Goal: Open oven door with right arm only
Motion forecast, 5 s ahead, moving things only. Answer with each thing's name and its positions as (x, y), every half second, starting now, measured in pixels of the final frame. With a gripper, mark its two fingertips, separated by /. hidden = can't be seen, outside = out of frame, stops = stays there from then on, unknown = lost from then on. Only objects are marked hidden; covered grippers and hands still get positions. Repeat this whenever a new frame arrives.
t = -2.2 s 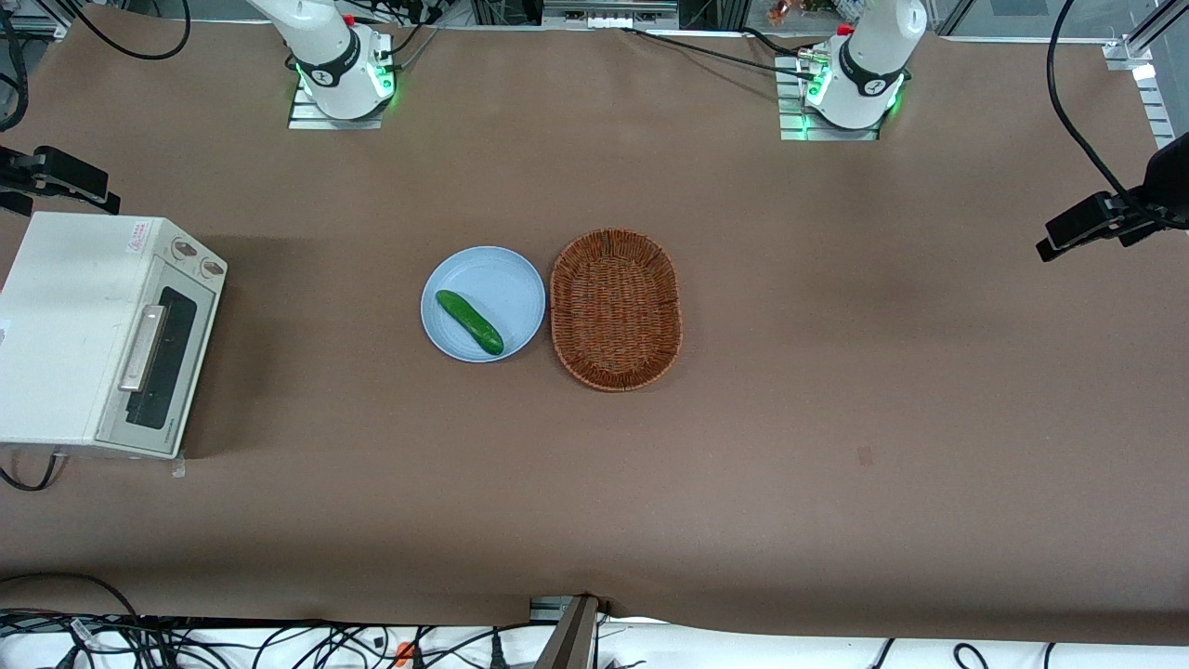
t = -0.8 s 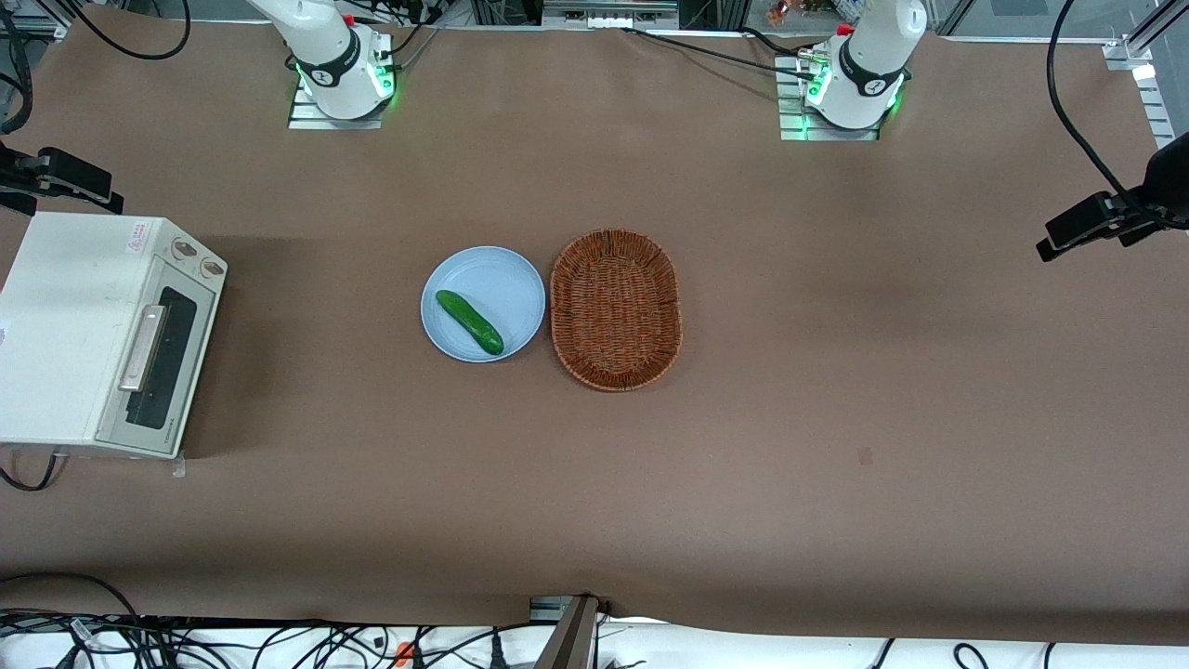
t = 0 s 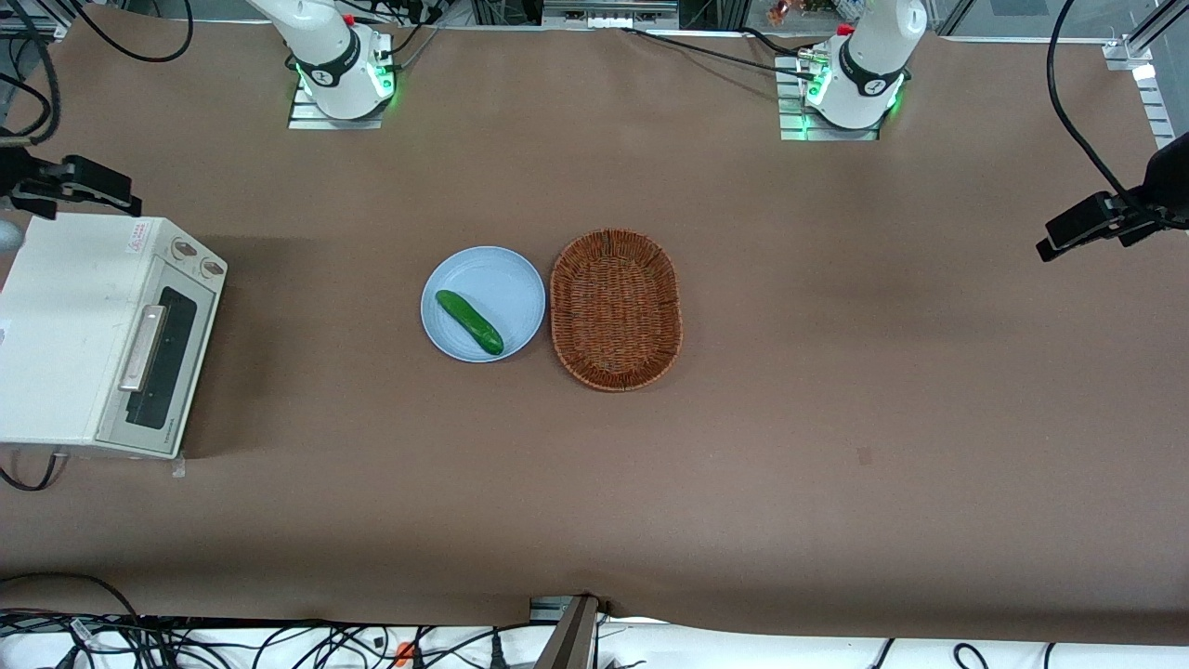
toaster oven door: (162, 361) (162, 361) (162, 361) (162, 361) (162, 361) (162, 361) (162, 361) (162, 361) (165, 360) (182, 359) (206, 362)
gripper: (62, 213)/(135, 209) (147, 236)/(188, 233) (207, 261)/(209, 261) (194, 305)/(194, 305) (162, 321)/(163, 321) (150, 335)/(151, 335) (142, 338)/(143, 337) (143, 339)/(144, 339) (156, 340)/(157, 340) (183, 344)/(184, 344) (237, 355)/(237, 355)

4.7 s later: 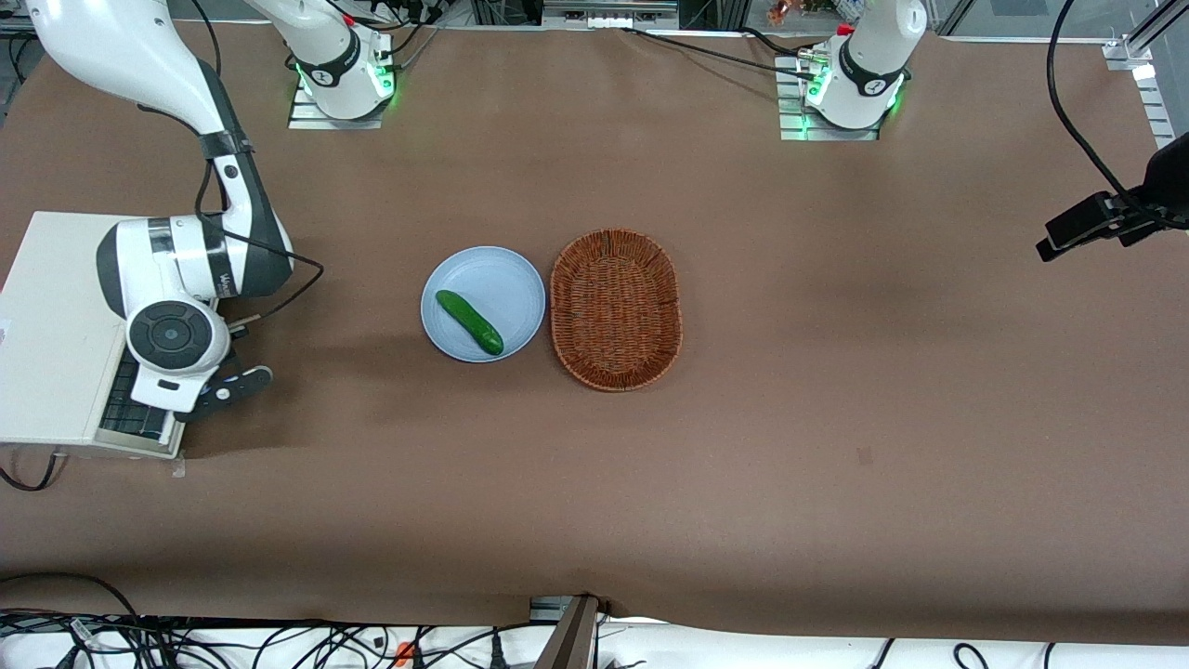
toaster oven door: (191, 359) (218, 364) (229, 368) (240, 372) stops
gripper: (212, 349)/(212, 349) (257, 361)/(258, 360) (294, 372)/(294, 372) (302, 373)/(302, 373) (306, 357)/(307, 357) (320, 348)/(321, 348) (302, 353)/(303, 353) (221, 339)/(247, 337) (142, 292)/(200, 287) (70, 246)/(141, 241) (33, 221)/(107, 217)

